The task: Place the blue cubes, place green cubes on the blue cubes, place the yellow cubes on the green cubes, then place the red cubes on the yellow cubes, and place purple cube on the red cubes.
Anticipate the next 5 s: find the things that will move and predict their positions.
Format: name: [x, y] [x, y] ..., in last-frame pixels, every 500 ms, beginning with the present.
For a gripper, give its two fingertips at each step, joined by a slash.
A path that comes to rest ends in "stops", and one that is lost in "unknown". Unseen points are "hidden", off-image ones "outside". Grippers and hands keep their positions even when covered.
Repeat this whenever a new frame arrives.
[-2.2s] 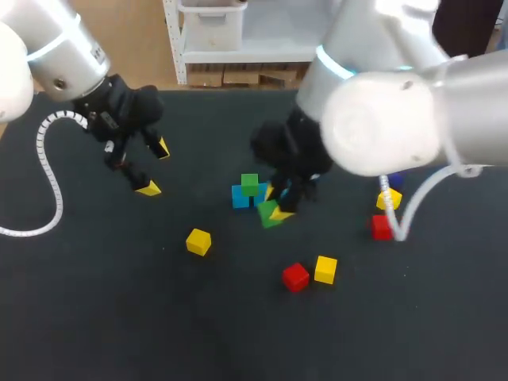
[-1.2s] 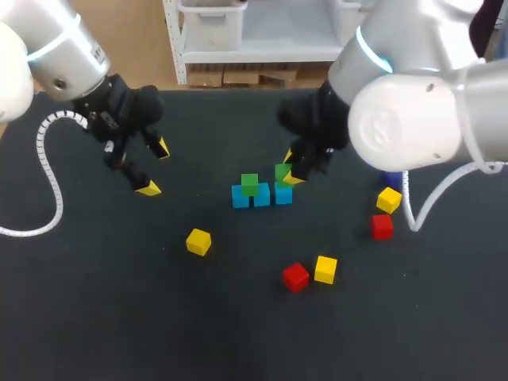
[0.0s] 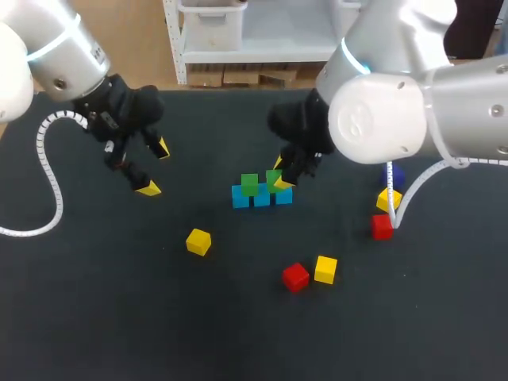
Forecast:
robot's right gripper: [280, 185]/[279, 173] [279, 185]/[278, 173] [278, 185]/[277, 174] [278, 186]/[277, 174] [278, 185]/[277, 173] [278, 186]/[277, 173] [278, 194]/[276, 163] [304, 176]/[303, 143] [345, 185]/[346, 150] [355, 238]/[358, 197] [364, 280]/[367, 234]

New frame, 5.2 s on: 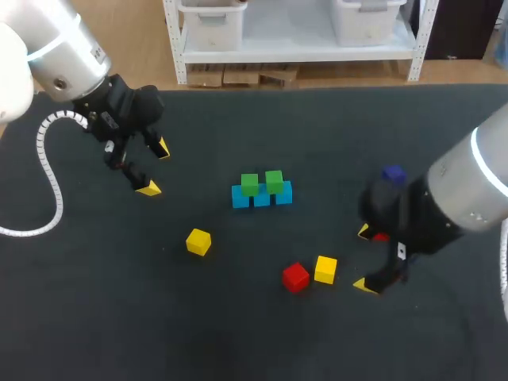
yellow cube: [325, 270] [325, 270] [325, 270] [325, 269] [325, 264] [333, 241] [340, 186] [322, 161] [291, 159] [269, 168] [261, 171]
robot's right gripper: [361, 284]/[365, 237] [343, 293]/[349, 246] [333, 289]/[341, 244] [328, 282]/[333, 251] [328, 273]/[330, 258] [338, 247]/[338, 231] [345, 191]/[343, 175] [330, 160]/[326, 145] [293, 165]/[291, 152] [269, 173]/[268, 161] [265, 176]/[265, 164]

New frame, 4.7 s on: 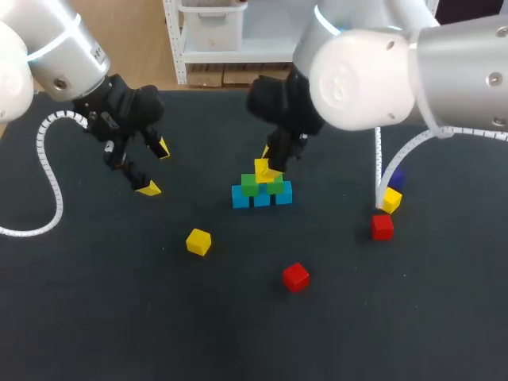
robot's right gripper: [268, 175]/[267, 163] [265, 176]/[264, 164] [266, 176]/[266, 165] [266, 176]/[266, 165] [266, 176]/[266, 165] [265, 176]/[265, 165] [267, 179]/[267, 162] [268, 179]/[269, 147] [309, 164]/[302, 130] [368, 166]/[345, 132] [411, 176]/[376, 144]

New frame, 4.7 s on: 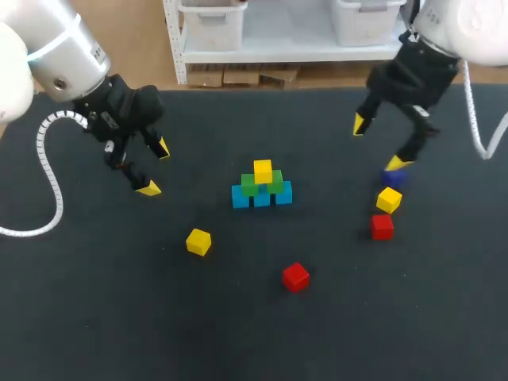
yellow cube: [389, 200] [389, 200] [389, 200] [389, 200] [389, 200] [389, 200] [388, 201] [384, 183] [357, 158] [325, 152] [300, 156]
robot's right gripper: [388, 168]/[359, 135] [416, 186]/[378, 156] [417, 203]/[383, 175] [414, 205]/[383, 180] [408, 203]/[382, 184] [403, 201]/[381, 186] [397, 200]/[383, 191] [397, 190]/[384, 181] [365, 148]/[358, 136] [328, 162]/[324, 150] [305, 158]/[302, 146]

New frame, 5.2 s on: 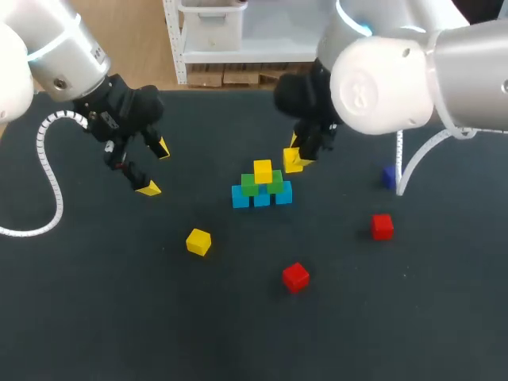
yellow cube: [293, 160] [286, 165] [282, 166] [281, 166] [280, 167] [280, 168] [280, 169] [287, 173] [295, 179] [303, 181] [313, 179]
robot's right gripper: [299, 163]/[297, 150] [291, 168]/[289, 156] [288, 169]/[286, 156] [286, 169]/[283, 156] [286, 170]/[283, 157] [286, 170]/[283, 158] [286, 171]/[283, 159] [286, 172]/[283, 160] [286, 172]/[283, 160] [286, 175]/[283, 158] [304, 171]/[299, 152]

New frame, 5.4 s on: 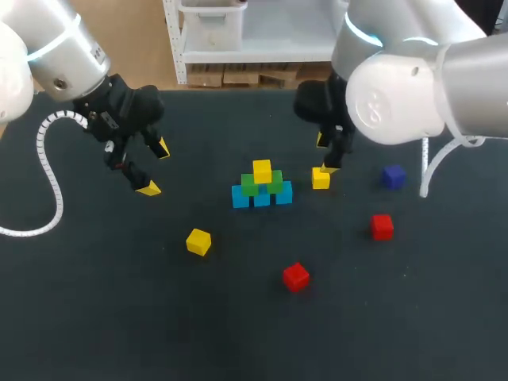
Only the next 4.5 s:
yellow cube: [321, 178] [321, 178] [321, 178] [321, 178] [320, 178] [317, 175] [309, 165] [301, 156] [290, 160] [282, 165]
robot's right gripper: [326, 171]/[323, 147] [328, 176]/[327, 157] [332, 179]/[331, 161] [330, 184]/[328, 167] [329, 184]/[326, 168] [328, 181]/[326, 170] [327, 161]/[326, 149] [309, 159]/[307, 147] [295, 164]/[293, 152] [289, 168]/[287, 156]

